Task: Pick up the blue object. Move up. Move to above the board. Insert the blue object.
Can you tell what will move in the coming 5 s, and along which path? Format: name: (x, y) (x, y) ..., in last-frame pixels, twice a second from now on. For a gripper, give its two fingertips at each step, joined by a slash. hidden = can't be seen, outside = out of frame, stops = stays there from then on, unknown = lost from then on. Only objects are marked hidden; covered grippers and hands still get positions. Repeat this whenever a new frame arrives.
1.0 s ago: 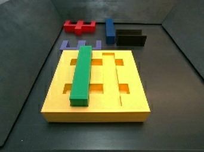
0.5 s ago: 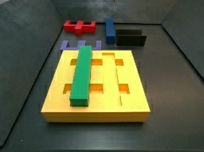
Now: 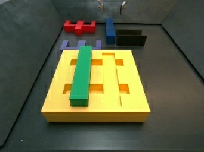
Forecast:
blue rectangular bar: (110, 31) (110, 31) (110, 31) (110, 31) (110, 30) (110, 29) (109, 29) (108, 29) (107, 24) (107, 20) hidden
robot gripper: (103, 13)/(121, 14) (103, 24)/(120, 25) (102, 29)/(120, 30) (100, 30)/(117, 30) (102, 28)/(116, 29) (104, 27)/(115, 28) (104, 26)/(114, 27) (103, 26)/(113, 27) (103, 22)/(113, 23) (103, 18)/(113, 19) outside

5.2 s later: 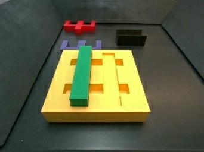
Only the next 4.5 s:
blue rectangular bar: hidden hidden hidden hidden (124, 10) (125, 37) (116, 58) (109, 71) (112, 74) (110, 75)
robot gripper: outside outside outside outside outside (112, 35)/(132, 35) (106, 57)/(124, 57) (100, 68)/(117, 68) (103, 71)/(120, 70) (101, 72)/(118, 71)

